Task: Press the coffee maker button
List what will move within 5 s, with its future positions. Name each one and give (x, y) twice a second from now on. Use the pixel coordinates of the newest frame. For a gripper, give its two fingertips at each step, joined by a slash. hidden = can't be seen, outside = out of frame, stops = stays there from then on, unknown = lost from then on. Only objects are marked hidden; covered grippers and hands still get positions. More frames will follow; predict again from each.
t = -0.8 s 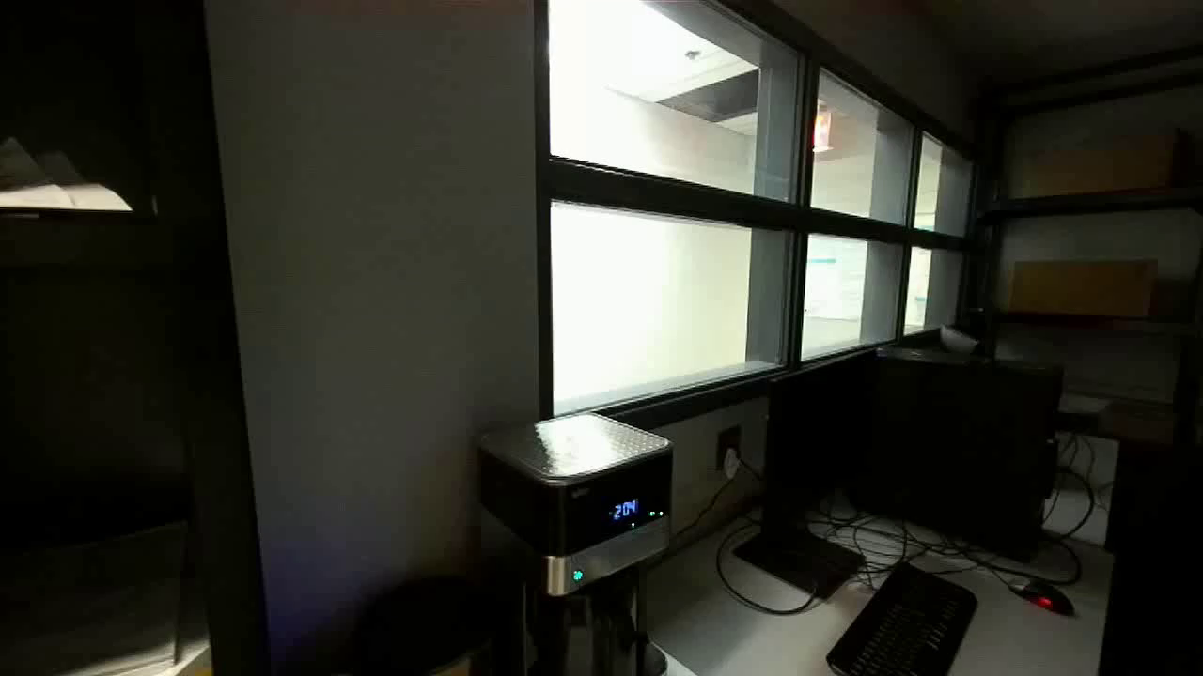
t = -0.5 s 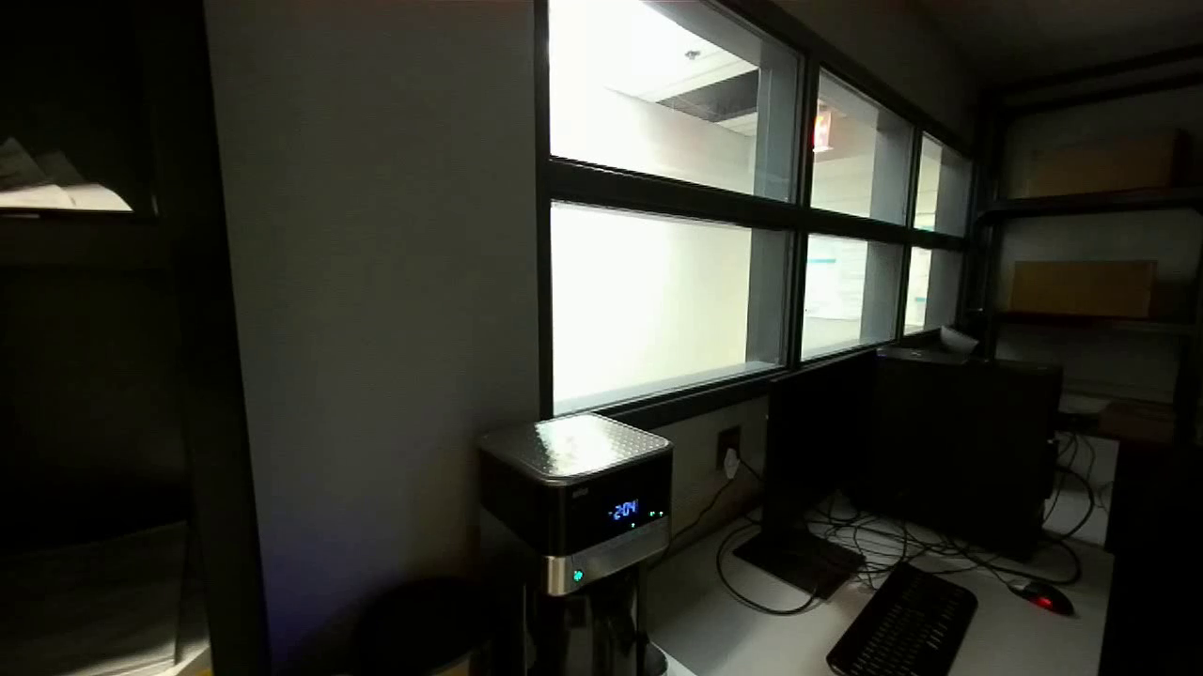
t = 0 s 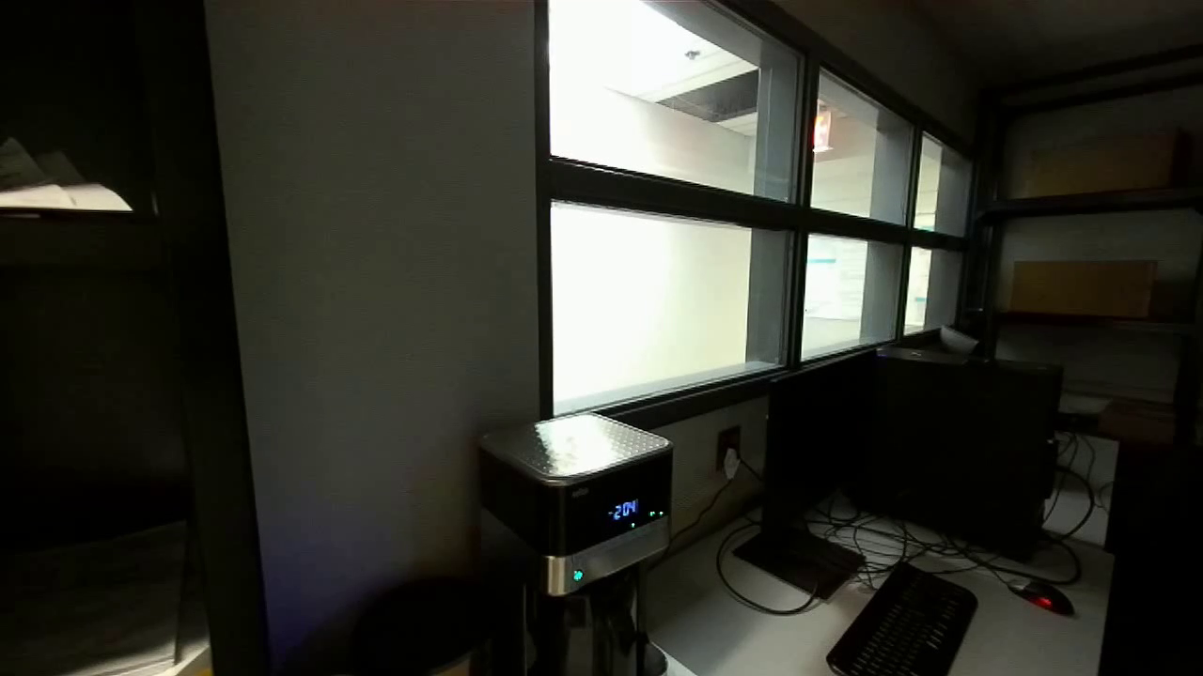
gripper: outside outside outside (1110, 643)/outside (951, 603)/(955, 613) (843, 540)/(844, 541) (745, 524)/(746, 524) (674, 561)/(674, 561) (631, 568)/(631, 568) (599, 582)/(599, 583) (582, 578)/(582, 579)

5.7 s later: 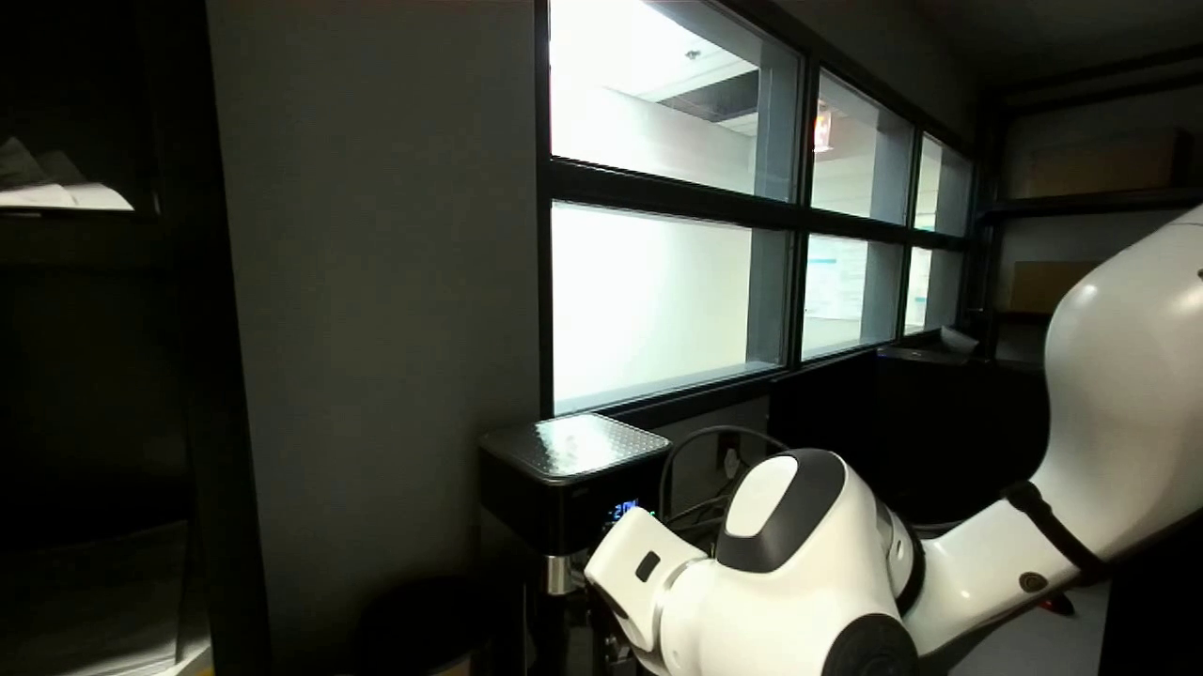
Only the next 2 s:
gripper: (575, 574)/(575, 575) (576, 576)/(576, 577) (577, 578)/(577, 579) (581, 583)/(581, 584) (586, 607)/(586, 608)

